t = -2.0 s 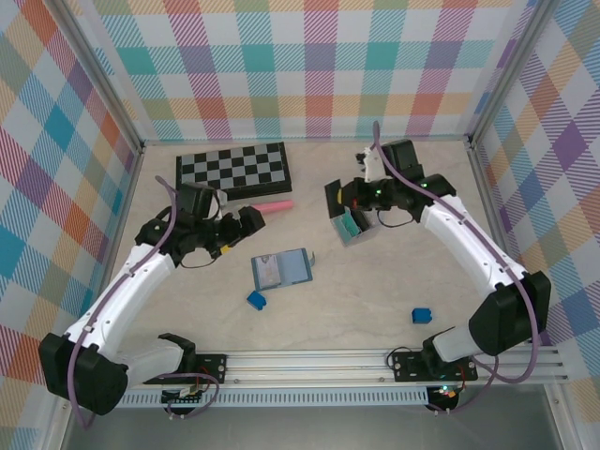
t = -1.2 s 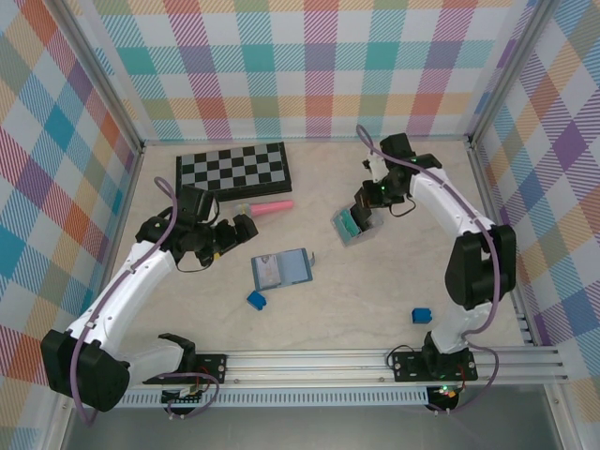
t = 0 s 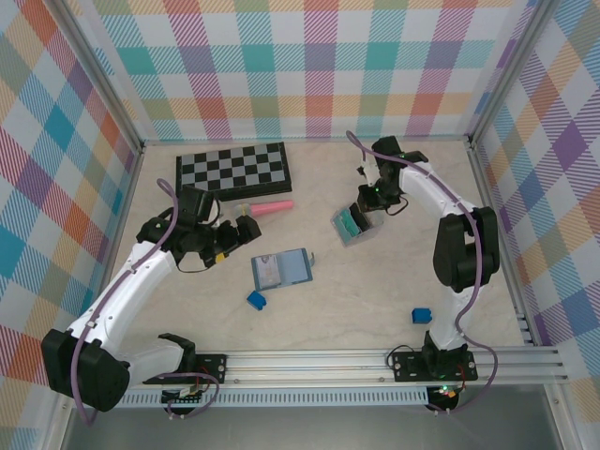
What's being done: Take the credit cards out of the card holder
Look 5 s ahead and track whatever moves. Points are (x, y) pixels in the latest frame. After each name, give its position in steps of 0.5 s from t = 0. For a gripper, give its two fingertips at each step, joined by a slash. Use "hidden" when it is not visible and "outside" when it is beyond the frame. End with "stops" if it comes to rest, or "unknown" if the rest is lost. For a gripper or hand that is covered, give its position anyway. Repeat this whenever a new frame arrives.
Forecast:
robot's left gripper: (228, 252)/(256, 235) (234, 257)/(261, 240) (234, 269)/(258, 253) (235, 277)/(253, 263) (249, 274)/(257, 268) (255, 272)/(258, 269) (256, 273)/(258, 271) (256, 273)/(257, 273) (255, 273)/(256, 273) stops
robot's right gripper: (363, 209)/(367, 208) (355, 208)/(369, 208) (303, 248)/(317, 247) (275, 258)/(283, 259) (274, 260)/(280, 260) (276, 264)/(281, 264) stops

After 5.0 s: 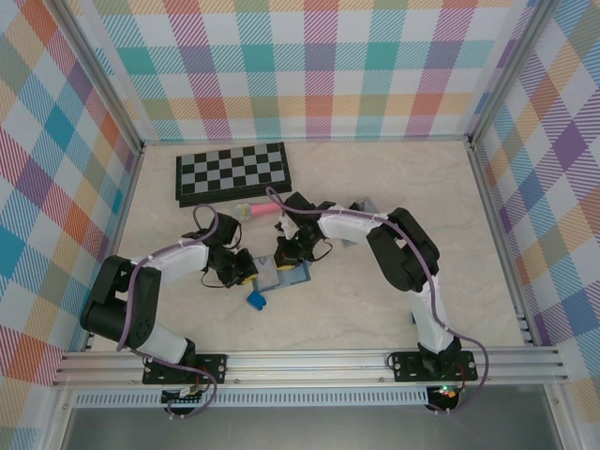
white patterned credit card: (266, 272) (267, 272) (268, 272) (268, 271) (268, 271) (269, 270) (272, 269) (274, 269) (274, 269) (274, 269) (291, 260)
robot's right gripper: (278, 267)/(278, 267) (277, 265)/(279, 265) (273, 265)/(277, 265) (275, 264)/(279, 265) (273, 264)/(274, 264) (278, 263)/(278, 263) (282, 261)/(282, 261) (281, 262)/(285, 262) (278, 264)/(284, 265) (279, 265)/(280, 265) (295, 252)/(295, 252)

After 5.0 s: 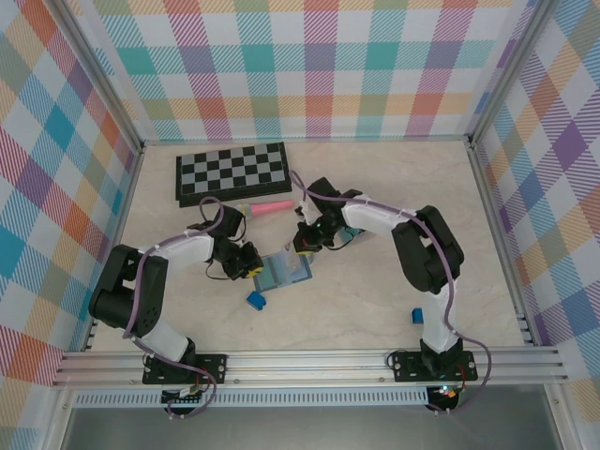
white patterned credit card: (291, 260) (327, 226) (352, 207) (368, 199) (370, 207) (368, 211) (367, 212) hidden hidden hidden hidden
robot's left gripper: (258, 271)/(261, 269) (240, 251)/(261, 238) (223, 257)/(253, 241) (215, 247)/(245, 230) (216, 244)/(246, 228) (220, 247)/(250, 231) (225, 249)/(253, 233) (243, 267)/(255, 259) (252, 267)/(259, 262) stops
robot's right gripper: (295, 253)/(295, 253) (316, 223)/(317, 223) (381, 204)/(381, 204) (375, 194)/(375, 194) (374, 201)/(374, 201) (374, 206)/(377, 205) (362, 194)/(376, 191) (304, 223)/(316, 223) (286, 251)/(294, 252) (290, 257)/(299, 258) (290, 257)/(299, 258)

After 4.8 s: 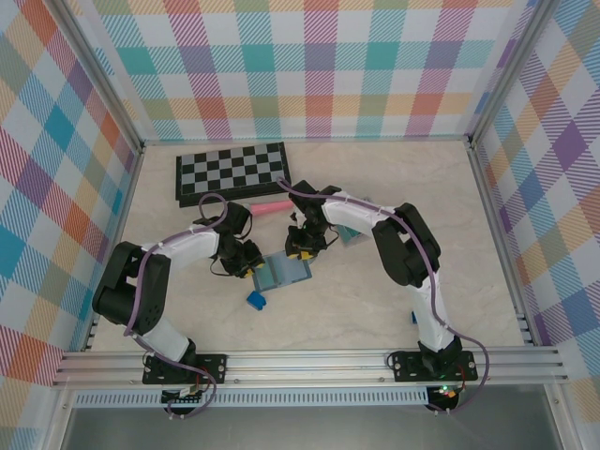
teal credit card: (265, 273) (265, 273) (265, 273) (265, 273) (265, 273) (265, 273) (265, 273) (269, 272) (273, 271) (280, 269) (287, 267)
robot's left gripper: (254, 271)/(260, 267) (256, 269)/(261, 265) (253, 266)/(261, 261) (255, 270)/(261, 266) (255, 267)/(261, 263) (253, 267)/(260, 263) (254, 267)/(262, 263) (258, 266)/(264, 263) (268, 263)/(276, 258) (274, 260)/(282, 255) (284, 256)/(292, 249)
robot's right gripper: (290, 257)/(299, 258) (290, 257)/(298, 258) (290, 257)/(298, 258) (290, 257)/(298, 258) (290, 257)/(298, 258) (290, 257)/(298, 258) (290, 258)/(298, 258) (290, 258)/(298, 258) (290, 258)/(298, 258) (290, 257)/(298, 258) (299, 238)/(310, 240)

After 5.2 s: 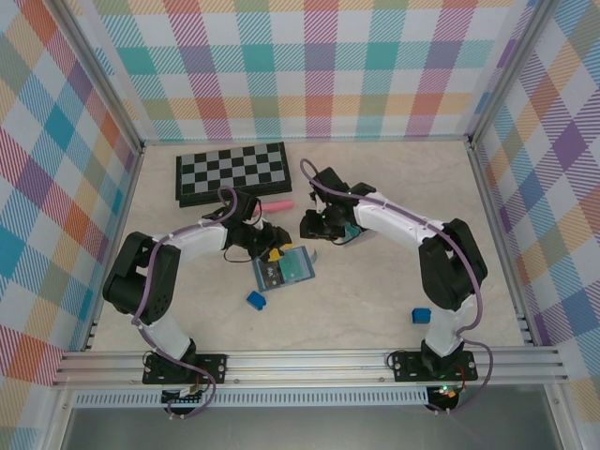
teal credit card: (290, 266) (290, 266) (291, 266) (291, 266) (291, 266) (291, 266) (280, 268) (272, 246) (277, 228) (285, 214) (295, 203)
robot's left gripper: (284, 254)/(292, 247) (271, 256)/(276, 250) (275, 261)/(280, 256) (277, 265)/(282, 260) (281, 266)/(285, 262) (282, 264)/(284, 263) (273, 264)/(273, 264) (262, 243)/(262, 243) (275, 214)/(275, 214) (281, 203)/(281, 203) (281, 202)/(281, 202)
robot's right gripper: (304, 236)/(314, 237) (290, 244)/(294, 244) (295, 256)/(298, 256) (297, 259)/(300, 258) (297, 259)/(300, 259) (296, 259)/(299, 259) (297, 258)/(300, 258) (284, 230)/(299, 231) (295, 201)/(307, 208) (294, 201)/(299, 206) (295, 203)/(296, 203)

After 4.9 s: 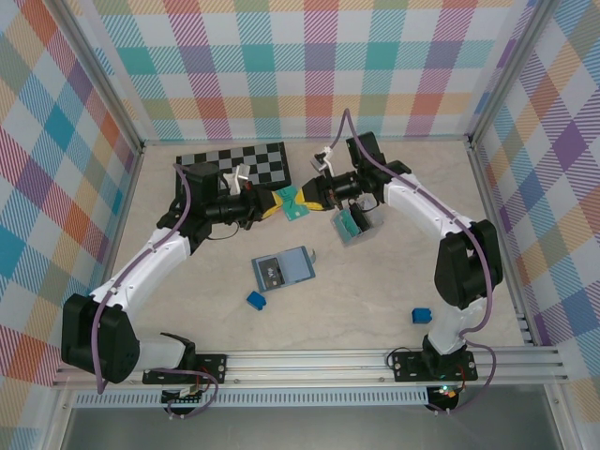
teal credit card: (292, 202) (310, 203) (342, 212) (350, 220) stops
robot's left gripper: (281, 202)/(281, 202) (257, 223)/(274, 207) (228, 246)/(256, 227) (227, 247)/(255, 229) (228, 248)/(256, 230) (234, 259)/(259, 240) (252, 268)/(261, 261) (259, 272)/(264, 269) stops
robot's right gripper: (295, 202)/(297, 204) (308, 202)/(308, 202) (349, 207)/(349, 207) (351, 215)/(351, 215) (347, 217)/(355, 215) (329, 212)/(341, 211) (281, 256)/(289, 256) (279, 264)/(284, 265) (278, 267)/(283, 267) (277, 269)/(280, 269) (277, 269)/(278, 269)

